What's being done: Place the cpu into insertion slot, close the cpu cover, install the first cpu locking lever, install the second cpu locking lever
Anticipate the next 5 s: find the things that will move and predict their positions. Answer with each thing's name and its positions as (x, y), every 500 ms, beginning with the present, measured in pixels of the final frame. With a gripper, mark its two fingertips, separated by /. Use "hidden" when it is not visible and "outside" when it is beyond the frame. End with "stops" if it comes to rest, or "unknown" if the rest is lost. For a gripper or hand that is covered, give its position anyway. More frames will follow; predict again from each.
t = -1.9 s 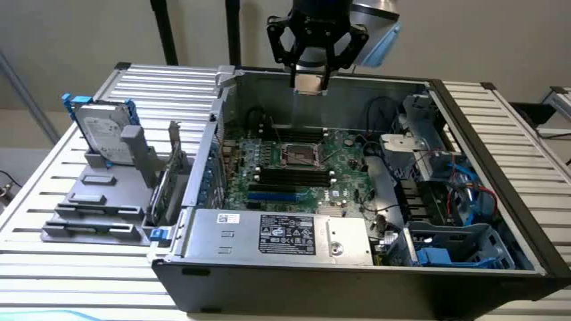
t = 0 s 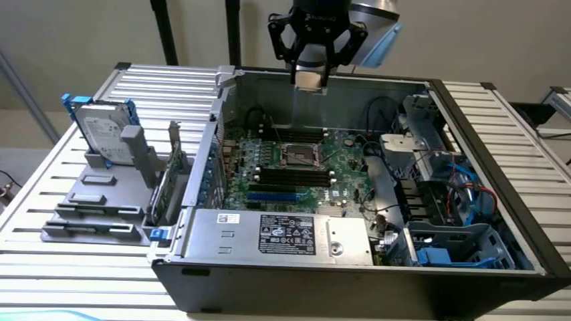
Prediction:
silver square CPU: (308, 80) (308, 79) (308, 82) (309, 85) (309, 89) (309, 91) (309, 93) (309, 95) stops
gripper: (321, 83)/(294, 80) (321, 82)/(295, 79) (321, 86)/(295, 82) (321, 90)/(296, 85) (321, 94)/(296, 88) (321, 97)/(297, 90) (321, 99)/(298, 91) (321, 101)/(299, 92) stops

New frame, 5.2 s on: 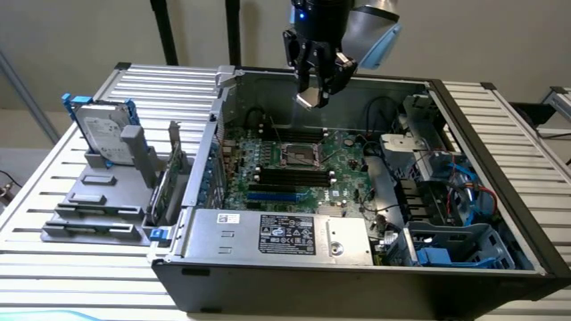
gripper: (321, 105)/(304, 93) (321, 106)/(305, 94) (320, 107)/(306, 94) (320, 108)/(308, 95) (319, 109)/(309, 95) (318, 110)/(311, 96) (317, 111)/(312, 97) (316, 112)/(313, 98) (315, 114)/(314, 99) (311, 114)/(310, 99) (309, 115)/(309, 101)

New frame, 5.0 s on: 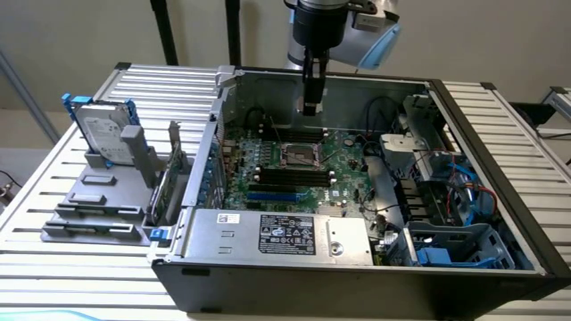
silver square CPU: (310, 105) (309, 108) (308, 112) (308, 116) (307, 120) (306, 124) (305, 127) (304, 131) (304, 134) (303, 136) (303, 139)
gripper: (309, 115)/(309, 101) (308, 118)/(308, 103) (308, 121)/(307, 107) (308, 125)/(306, 110) (307, 129)/(306, 114) (306, 133)/(305, 118) (306, 136)/(304, 122) (305, 140)/(303, 125) (305, 144)/(303, 129) (305, 147)/(303, 132) (305, 149)/(303, 134)

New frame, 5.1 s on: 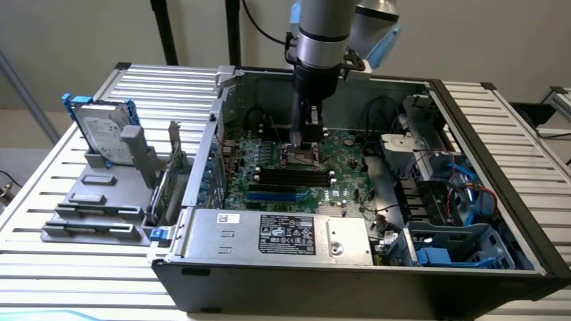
silver square CPU: (303, 139) (303, 142) (302, 145) (302, 148) (302, 149) stops
gripper: (305, 150)/(303, 135) (303, 152)/(302, 137) (303, 155)/(301, 140) (302, 158)/(300, 143) (301, 159)/(300, 144) (301, 161)/(300, 146) stops

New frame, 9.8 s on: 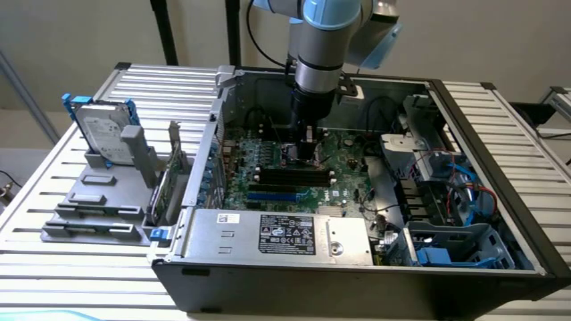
gripper: (300, 166)/(299, 149) (300, 167)/(299, 150) (300, 167)/(299, 150) (300, 167)/(299, 150) (300, 166)/(299, 149) (300, 165)/(299, 148) (301, 161)/(300, 144) (299, 157)/(298, 143) (293, 153)/(293, 146) (285, 148)/(285, 147) (281, 146)/(281, 146)

